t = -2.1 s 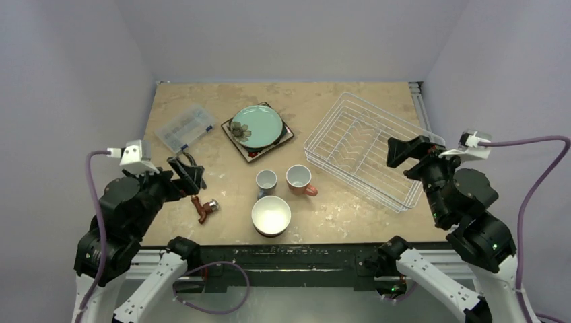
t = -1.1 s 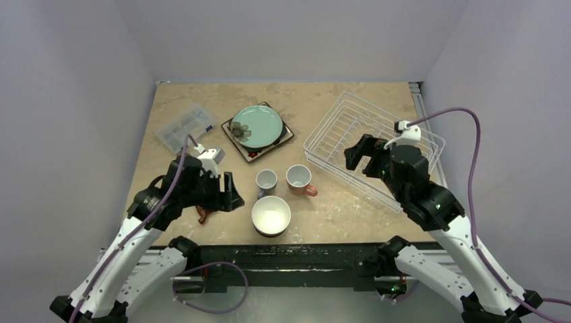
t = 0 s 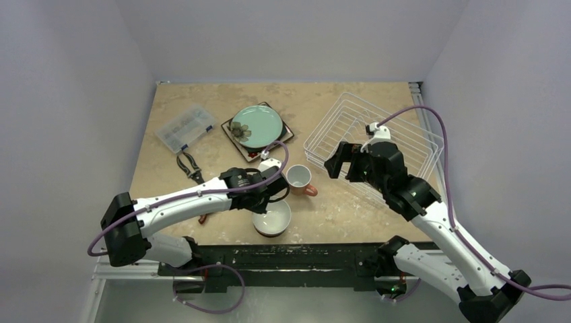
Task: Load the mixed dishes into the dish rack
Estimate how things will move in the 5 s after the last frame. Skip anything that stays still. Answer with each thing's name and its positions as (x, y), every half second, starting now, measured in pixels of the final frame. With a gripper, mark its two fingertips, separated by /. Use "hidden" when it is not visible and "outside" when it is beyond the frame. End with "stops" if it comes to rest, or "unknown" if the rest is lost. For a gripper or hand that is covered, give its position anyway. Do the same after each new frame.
white bowl: (272, 216) (272, 216) (273, 213) (271, 198) (277, 158) (283, 162) (284, 163) (284, 165) (286, 167) (311, 154) hidden
robot's left gripper: (255, 204)/(259, 206) (254, 204)/(259, 206) (255, 202)/(256, 203) (252, 188)/(254, 188) (259, 148)/(260, 149) (266, 153)/(268, 153) (268, 155)/(269, 155) (269, 157)/(270, 157) (268, 155)/(280, 160) (253, 141)/(278, 153) (251, 136)/(276, 152)
robot's right gripper: (326, 163)/(352, 163) (326, 165)/(352, 165) (321, 170)/(345, 170) (304, 184)/(321, 181) (304, 173)/(311, 167) (289, 170)/(301, 166) (286, 170)/(297, 167) (289, 170)/(297, 169) (290, 171)/(298, 172) (312, 158)/(325, 162) (364, 130)/(385, 138)

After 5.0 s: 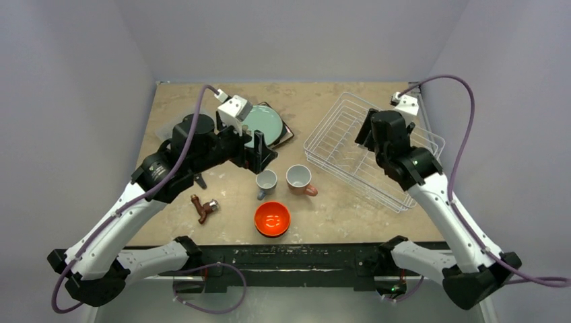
robot's left gripper: (252, 137)/(277, 153) (259, 142)/(281, 158) (259, 142)/(282, 157) (266, 145)/(289, 159) (268, 147)/(291, 160) (268, 146)/(290, 159) (266, 146)/(289, 159) (267, 147)/(290, 160) stops
robot's right gripper: (366, 131)/(387, 138) (387, 139)/(407, 141) (397, 152)/(414, 152) (400, 157)/(415, 155) (403, 160)/(417, 156) (403, 160)/(419, 156) (394, 157)/(418, 153) (386, 151)/(412, 149) (384, 157)/(412, 158) (392, 166)/(417, 166) (402, 147)/(427, 149)

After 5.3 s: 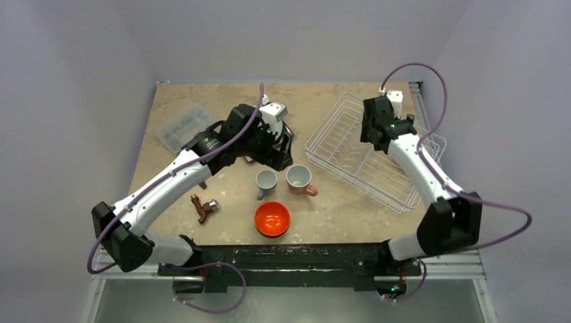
orange bowl: (272, 219) (272, 219) (272, 219) (272, 219) (272, 219) (272, 219) (271, 216) (275, 202) (286, 164) (281, 161) (279, 160)
robot's left gripper: (269, 150)/(292, 162) (266, 148)/(289, 159) (257, 146)/(282, 156) (247, 195)/(266, 199) (249, 204)/(260, 207) (255, 212)/(260, 213) (253, 211)/(255, 212) (259, 191)/(261, 191) (275, 156)/(276, 156) (270, 154)/(271, 155) (271, 155)/(272, 156)
robot's right gripper: (375, 138)/(405, 142) (314, 170)/(340, 167) (300, 187)/(325, 184) (310, 188)/(332, 184) (320, 189)/(341, 187) (320, 192)/(342, 189) (320, 193)/(342, 191) (313, 194)/(333, 194) (296, 193)/(309, 187) (283, 189)/(294, 176) (282, 176)/(294, 167)

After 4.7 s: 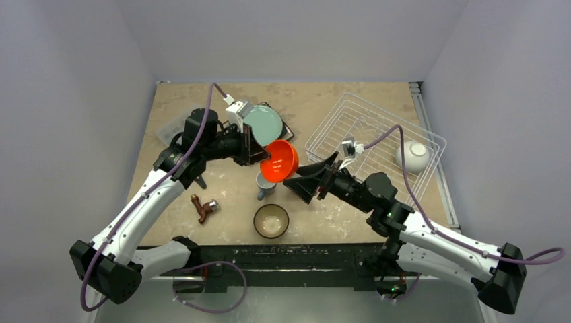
orange bowl: (279, 161) (279, 160) (278, 158) (277, 157) (277, 157) (312, 148) (343, 154) (369, 166) (387, 175) (391, 177) (394, 181)
robot's left gripper: (270, 154)/(271, 155) (271, 155)/(272, 156) (270, 155)/(271, 155) (267, 151)/(268, 151) (261, 148)/(272, 153) (231, 135)/(252, 144) (231, 125)/(253, 135) (239, 133)/(260, 145) (240, 134)/(261, 146) (243, 135)/(264, 147) (247, 138)/(268, 150)
robot's right gripper: (284, 181)/(295, 169) (283, 174)/(292, 167) (280, 172)/(289, 167) (280, 165)/(286, 164) (280, 165)/(286, 164) (302, 157)/(315, 159) (361, 149)/(382, 154) (377, 165)/(396, 166) (381, 172)/(399, 172) (385, 175)/(402, 174) (387, 174)/(405, 174)

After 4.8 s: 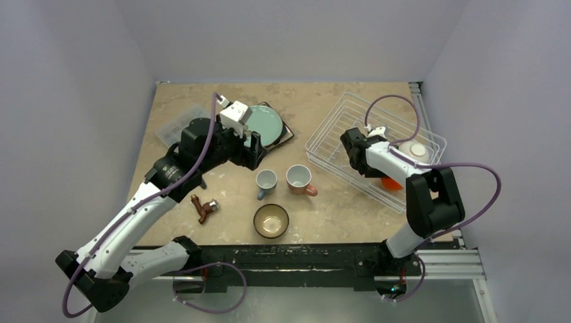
pink mug with flower pattern: (300, 179) (300, 179) (300, 179) (300, 179) (300, 179) (300, 179) (300, 180) (297, 180) (290, 178) (281, 175) (279, 168)
robot's left gripper: (247, 138)/(268, 150) (245, 138)/(267, 150) (244, 139)/(266, 152) (247, 141)/(268, 154) (253, 144)/(273, 157) (271, 157)/(286, 167) (284, 165)/(295, 172) (289, 176)/(291, 177) (281, 165)/(283, 166) (269, 161)/(270, 162) (264, 156)/(266, 157)
robot's right gripper: (386, 175)/(403, 174) (384, 173)/(409, 173) (378, 165)/(405, 168) (357, 152)/(385, 158) (300, 178)/(321, 174) (305, 183)/(330, 180) (311, 183)/(336, 181) (314, 185)/(338, 184) (320, 187)/(344, 187) (288, 183)/(295, 183) (298, 172)/(307, 176)

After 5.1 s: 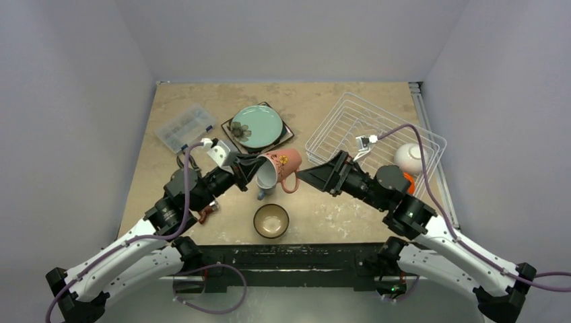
pink mug with flower pattern: (279, 167) (277, 165) (280, 168) (283, 169) (291, 162) (321, 145) hidden hidden hidden hidden hidden
robot's left gripper: (264, 155)/(265, 156) (262, 154)/(264, 155) (265, 155)/(267, 156) (268, 156)/(270, 157) (266, 149)/(274, 156) (236, 139)/(258, 147) (254, 144)/(273, 155) stops
robot's right gripper: (296, 173)/(305, 176) (282, 181)/(283, 184) (292, 179)/(287, 181) (284, 181)/(280, 182) (284, 181)/(284, 181) (333, 159)/(336, 161) (385, 154)/(388, 155) (383, 144)/(386, 145) (386, 143)/(389, 145) (384, 149)/(387, 150) (381, 146)/(394, 151)

